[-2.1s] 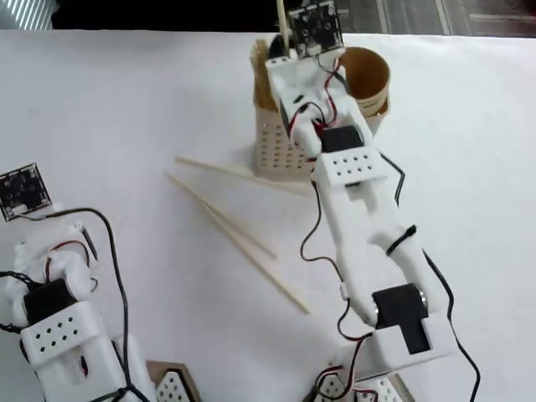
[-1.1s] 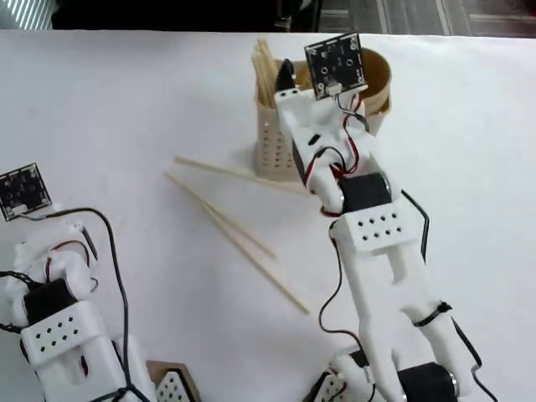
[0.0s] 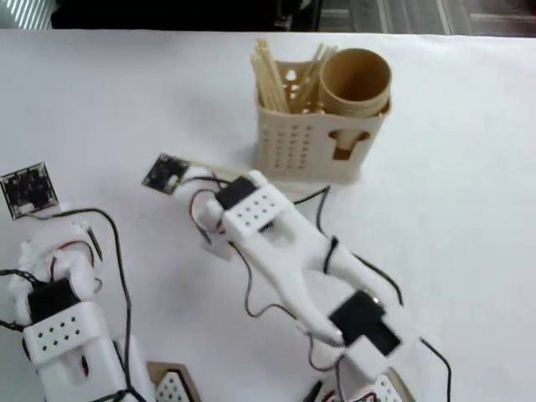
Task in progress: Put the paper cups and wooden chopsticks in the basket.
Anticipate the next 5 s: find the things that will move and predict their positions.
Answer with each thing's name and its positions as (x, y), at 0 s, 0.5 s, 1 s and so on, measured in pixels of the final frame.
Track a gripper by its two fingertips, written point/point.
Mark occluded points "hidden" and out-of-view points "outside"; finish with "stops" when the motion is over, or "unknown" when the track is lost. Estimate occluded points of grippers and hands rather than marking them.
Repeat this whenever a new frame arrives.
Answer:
wooden chopstick: hidden hidden hidden (219, 222) (219, 222) (217, 224) (209, 237) (204, 244) (204, 243) (204, 241) (233, 179)
right gripper: (207, 228)/(227, 208) (213, 229)/(229, 211) (215, 212)/(223, 204) (203, 208)/(217, 194) (209, 223)/(224, 207) (216, 228)/(229, 214) (213, 226)/(228, 211) (213, 230)/(229, 214) (217, 242)/(232, 227) (221, 255)/(235, 241) (243, 184)/(255, 173)

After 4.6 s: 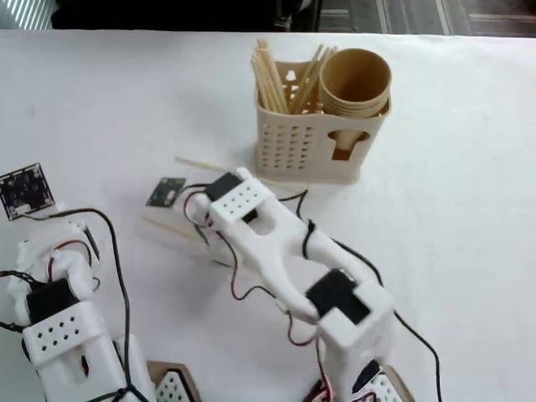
wooden chopstick: (204, 241) (240, 163) (276, 85) (296, 43) (288, 70) (281, 97) hidden hidden hidden (281, 97) (281, 97)
wooden chopstick: hidden hidden hidden (299, 45) (296, 54) hidden (296, 95) stops
wooden chopstick: (241, 176) (241, 176) (241, 176) (241, 176) (241, 176) (241, 176) (241, 177) (240, 181) (239, 185) (237, 193) (211, 185)
right gripper: (222, 258)/(235, 244) (248, 166)/(260, 156) (273, 74)/(286, 68) (287, 20)/(298, 17) (279, 42)/(294, 38) (259, 80)/(282, 70) (237, 105)/(259, 90) (229, 137)/(246, 124) (222, 169)/(232, 159) (216, 190)/(222, 183) (198, 183)/(204, 176)

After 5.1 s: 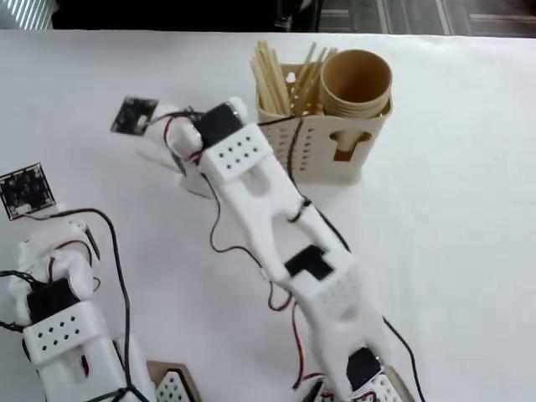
wooden chopstick: (205, 182) (228, 80) (263, 66) (297, 52) (291, 94) stops
left gripper: (62, 238)/(75, 234) (62, 238)/(75, 234) (75, 225)/(87, 222) (87, 213)/(99, 210) (89, 204)/(100, 201) (116, 208)/(126, 207) (136, 216)/(147, 217) (145, 229)/(156, 230) (150, 251)/(161, 252) (152, 270)/(162, 271) (152, 270)/(162, 271)
right gripper: (193, 181)/(200, 174) (206, 69)/(218, 59) (242, 38)/(262, 33) (279, 7)/(306, 7) (285, 59)/(308, 54) (308, 127)/(335, 121) (344, 203)/(356, 202) (349, 238)/(360, 237) (345, 263)/(356, 262) (344, 276)/(355, 276) (344, 276)/(355, 276)

